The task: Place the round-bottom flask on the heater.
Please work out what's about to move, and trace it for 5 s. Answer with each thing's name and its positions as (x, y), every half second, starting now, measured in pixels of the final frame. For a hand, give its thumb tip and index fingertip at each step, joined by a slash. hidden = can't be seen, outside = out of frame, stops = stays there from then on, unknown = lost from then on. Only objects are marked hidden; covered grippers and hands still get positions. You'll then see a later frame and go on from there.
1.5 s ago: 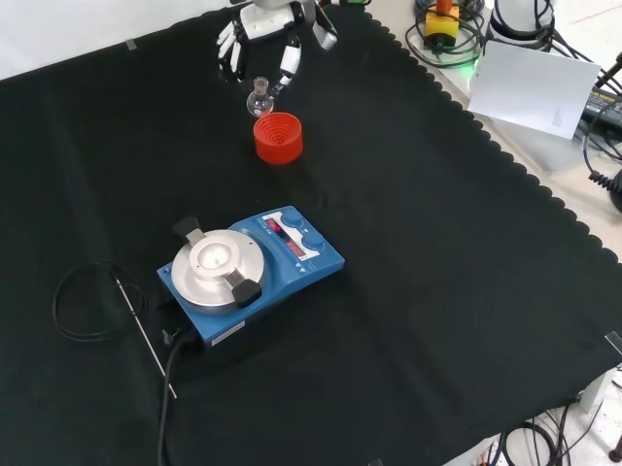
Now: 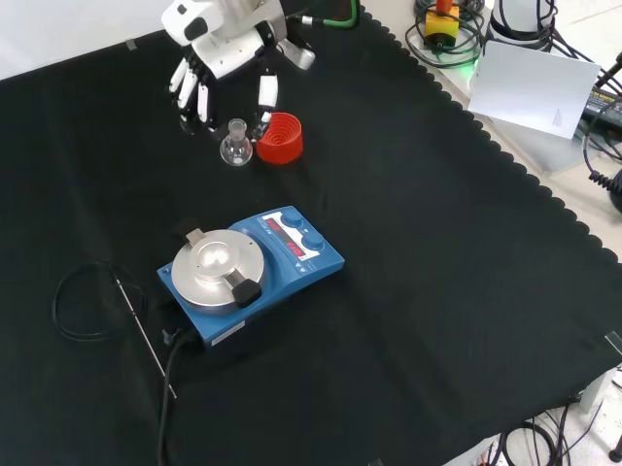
clear glass round-bottom flask: (236, 146) (234, 165) (231, 185) (228, 204) (224, 223) (219, 235) (212, 241) (210, 248) stops
white five-fingered robot hand: (254, 138)/(219, 134) (251, 158)/(216, 154) (248, 178)/(213, 175) (245, 196)/(210, 193) (242, 214)/(205, 212) (237, 226)/(200, 225) (230, 231)/(193, 230) (227, 239)/(192, 240) (226, 243)/(192, 246) (230, 235)/(176, 238) (234, 227)/(161, 229)

